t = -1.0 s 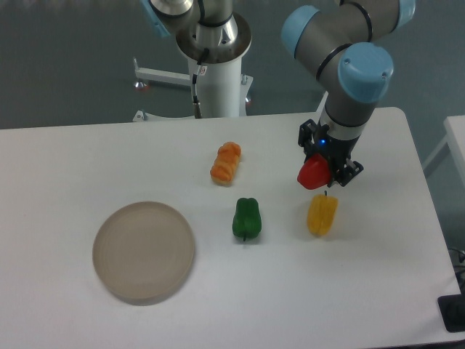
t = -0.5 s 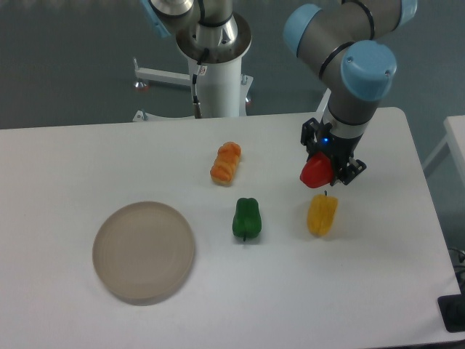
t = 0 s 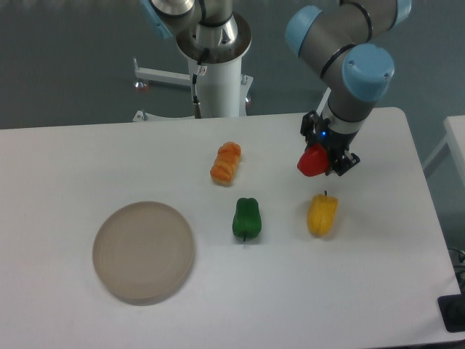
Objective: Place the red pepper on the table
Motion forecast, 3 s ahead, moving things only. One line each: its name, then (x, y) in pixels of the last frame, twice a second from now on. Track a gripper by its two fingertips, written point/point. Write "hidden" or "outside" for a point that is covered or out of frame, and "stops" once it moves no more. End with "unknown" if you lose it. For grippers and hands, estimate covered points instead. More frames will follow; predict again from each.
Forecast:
red pepper: (313, 161) (299, 146) (289, 151) (289, 155) stops
gripper: (323, 172)/(312, 160) (307, 154)/(298, 142) (297, 161)/(288, 149) (305, 170)/(285, 143) (342, 174)/(318, 144) (351, 187)/(325, 155) (338, 198)/(311, 167)

